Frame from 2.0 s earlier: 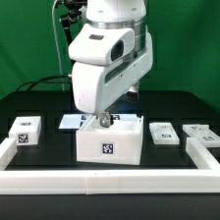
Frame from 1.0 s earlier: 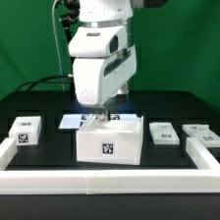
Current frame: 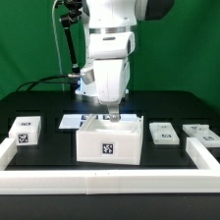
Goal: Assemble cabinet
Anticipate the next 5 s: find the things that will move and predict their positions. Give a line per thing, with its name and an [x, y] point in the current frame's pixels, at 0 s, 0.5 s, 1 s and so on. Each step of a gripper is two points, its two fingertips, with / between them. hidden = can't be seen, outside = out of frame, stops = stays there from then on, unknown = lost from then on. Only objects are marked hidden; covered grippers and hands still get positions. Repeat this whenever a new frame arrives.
white cabinet body: [110, 140] [110, 140] [110, 140] [110, 140] [109, 140] [109, 140] [109, 140] [104, 138] [106, 140] [113, 145] [122, 148]
gripper: [115, 120]/[120, 107] [115, 121]/[119, 109] [121, 124]/[126, 110] [125, 130]/[131, 117] [124, 127]/[131, 114] [125, 130]/[132, 117] [121, 134]/[128, 123] [124, 130]/[125, 127] [124, 129]/[124, 128] [123, 129]/[123, 128] [130, 135]/[130, 134]

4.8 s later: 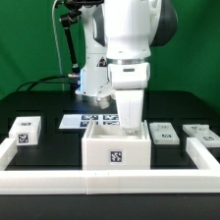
white cabinet body: [117, 147] [131, 149] [145, 151] [161, 154] [167, 157] stops
gripper: [130, 134]/[130, 134] [131, 135]/[131, 135] [153, 140]/[153, 140] [168, 143]/[168, 142] [174, 145]/[174, 145] [174, 147]/[171, 141] [171, 130]/[168, 119] [169, 122]/[168, 113] [184, 119]/[172, 113] [187, 120]/[175, 114] [205, 124]/[192, 117]

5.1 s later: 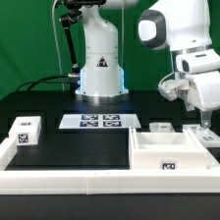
white cabinet door: [203, 135] [203, 135] [203, 135] [201, 134] [189, 127] [176, 121] [169, 122] [169, 122] [170, 123] [171, 123] [172, 126]
gripper: [206, 126]/[194, 118] [210, 134]/[198, 125] [207, 134]/[202, 129] [204, 131]/[203, 130] [198, 122]/[197, 121] [177, 118]/[177, 117] [171, 119]/[170, 119] [171, 119]/[170, 118] [173, 119]/[173, 119] [173, 120]/[173, 119] [174, 123]/[173, 122]

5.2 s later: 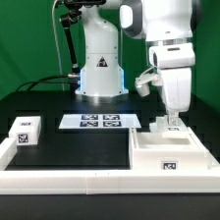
white cabinet door: [173, 127] [174, 130] [176, 132] [178, 134] [181, 138] [183, 141] stops
gripper: [173, 124]/[173, 123] [173, 124]/[172, 123] [177, 129]/[176, 128] [178, 131]/[177, 130] [181, 135]/[181, 134] [183, 138]/[182, 137] [185, 140]/[181, 135] [186, 138]/[177, 125] [175, 119]/[171, 109] [169, 122]/[167, 112] [166, 120]/[164, 110]

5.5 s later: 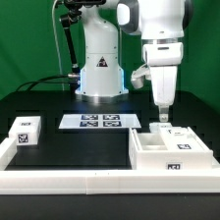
white cabinet door: [164, 133] [164, 133] [164, 133] [164, 133] [164, 132] [164, 131] [157, 128] [151, 124] [145, 121] [144, 119] [141, 121]
gripper: [165, 120]/[163, 110] [165, 126]/[163, 116] [165, 134]/[163, 122] [164, 131]/[163, 126] [163, 129]/[163, 128] [162, 128]/[162, 127] [156, 117]/[156, 116] [145, 118]/[146, 117] [144, 116]/[144, 115] [143, 115]/[143, 114] [139, 118]/[138, 117]

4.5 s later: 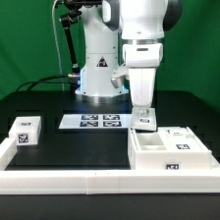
white cabinet door: [144, 119] [141, 121] [141, 121] [142, 121] [142, 121] [145, 123] [146, 125] [149, 132] [150, 134] [152, 138] [154, 140]
gripper: [143, 115]/[143, 114] [139, 118]/[138, 117] [139, 118]/[139, 116] [140, 117]/[140, 116] [141, 118]/[140, 117] [143, 120]/[143, 119] [144, 121]/[144, 120] [146, 129]/[146, 128] [146, 130]/[146, 129] [149, 135]/[148, 133] [151, 139]/[150, 138]

